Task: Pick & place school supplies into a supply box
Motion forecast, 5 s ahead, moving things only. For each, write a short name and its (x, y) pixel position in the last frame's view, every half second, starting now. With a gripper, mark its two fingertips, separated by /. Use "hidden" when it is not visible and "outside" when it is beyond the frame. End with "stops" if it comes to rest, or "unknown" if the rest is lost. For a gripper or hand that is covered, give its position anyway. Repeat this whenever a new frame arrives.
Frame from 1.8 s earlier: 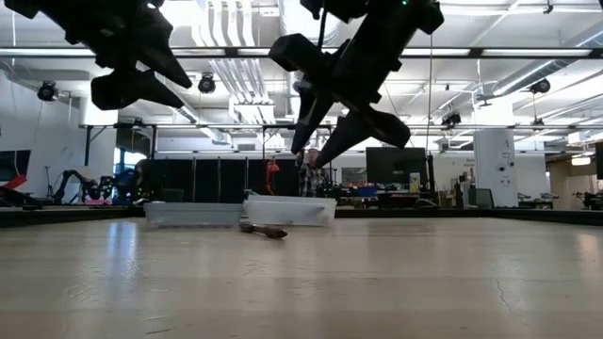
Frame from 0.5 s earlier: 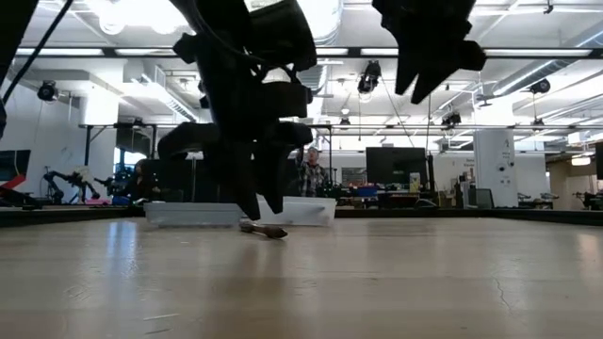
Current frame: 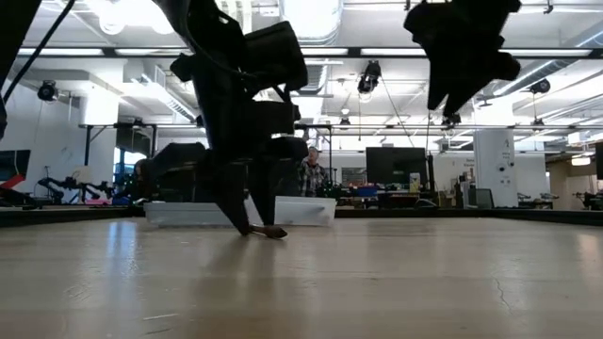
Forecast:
dark pen: (263, 230) (260, 230) (315, 163) (302, 213) (300, 218) stops
robot's left gripper: (269, 227)/(249, 233) (256, 240)/(254, 240) (313, 163)/(314, 163) (310, 179)/(311, 178) (284, 182)/(289, 178) (257, 163)/(264, 161) (250, 191)/(250, 191) (259, 192)/(259, 192) (257, 205)/(257, 205) (295, 187)/(295, 187) (273, 194)/(273, 194)
robot's right gripper: (431, 110)/(444, 115) (452, 116)/(466, 123) (437, 97)/(451, 104) (435, 97)/(449, 103) (433, 95)/(447, 101) (428, 93)/(442, 100) stops

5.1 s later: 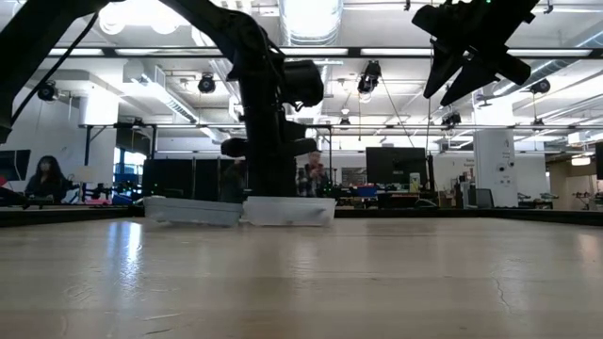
robot's left gripper: (273, 198)/(273, 198) (267, 194)/(267, 194) (319, 126)/(319, 126) (279, 68)/(279, 68) (220, 72)/(220, 72) (209, 84)/(210, 82) (118, 139)/(123, 138) (100, 170)/(106, 169) (121, 195)/(128, 194) (145, 222)/(151, 220) (168, 211)/(174, 209)
robot's right gripper: (427, 98)/(441, 104) (427, 98)/(441, 104) (416, 93)/(428, 102) (433, 72)/(442, 78) (427, 54)/(435, 62) (388, 95)/(397, 103) (382, 107)/(394, 117) (384, 156)/(384, 156) (362, 165)/(362, 165) (366, 175)/(366, 175) (348, 202)/(348, 202)

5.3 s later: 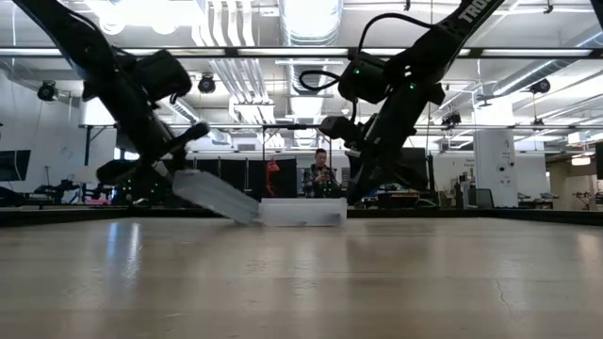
dark pen: (303, 222) (298, 222) (295, 222) (293, 222) (288, 223) stops
translucent supply box with hinged lid: (259, 202) (273, 185) (281, 193) (288, 201) stops
robot's left gripper: (187, 193)/(192, 190) (220, 163)/(224, 160) (262, 170)/(267, 167) (298, 173)/(302, 169) (291, 184)/(296, 181) (291, 183)/(295, 179) (289, 184)/(293, 180) (283, 188)/(288, 185) (281, 190)/(286, 186) (291, 170)/(296, 166) (291, 58)/(294, 53)
robot's right gripper: (346, 205)/(346, 205) (345, 205)/(345, 205) (338, 201)/(338, 201) (379, 192)/(379, 192) (367, 173)/(367, 173) (336, 194)/(336, 194) (328, 203)/(328, 204) (321, 225)/(321, 225) (340, 196)/(340, 196) (333, 196)/(333, 196) (342, 126)/(342, 126)

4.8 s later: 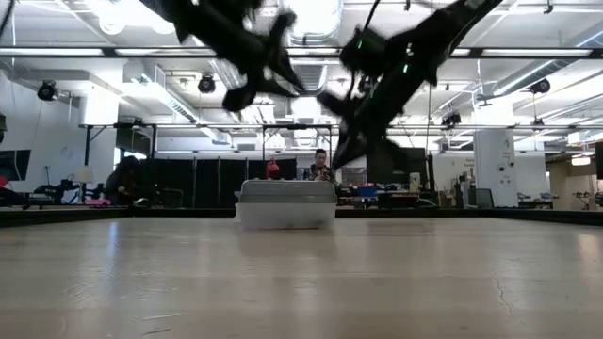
robot's left gripper: (303, 101)/(306, 96) (258, 35)/(260, 29) (213, 2)/outside (192, 10)/(189, 1) (178, 52)/(175, 45) (177, 92)/(175, 86) (163, 66)/(161, 60) (153, 41)/(150, 34) (154, 90)/(152, 84) (157, 113)/(155, 107) (155, 142)/(155, 137)
robot's right gripper: (332, 173)/(332, 173) (396, 95)/(396, 95) (439, 22)/(439, 22) (478, 23)/(478, 23) (490, 44)/(490, 44) (487, 51)/(487, 51) (482, 49)/(482, 49) (481, 51)/(481, 51) (481, 76)/(481, 76) stops

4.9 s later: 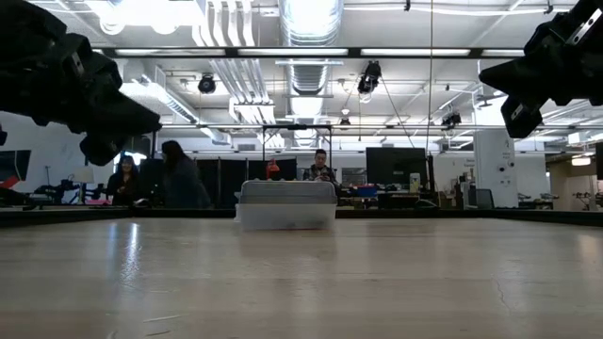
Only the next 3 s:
robot's left gripper: (156, 136)/(155, 132) (152, 162)/(152, 158) (149, 174)/(148, 171) stops

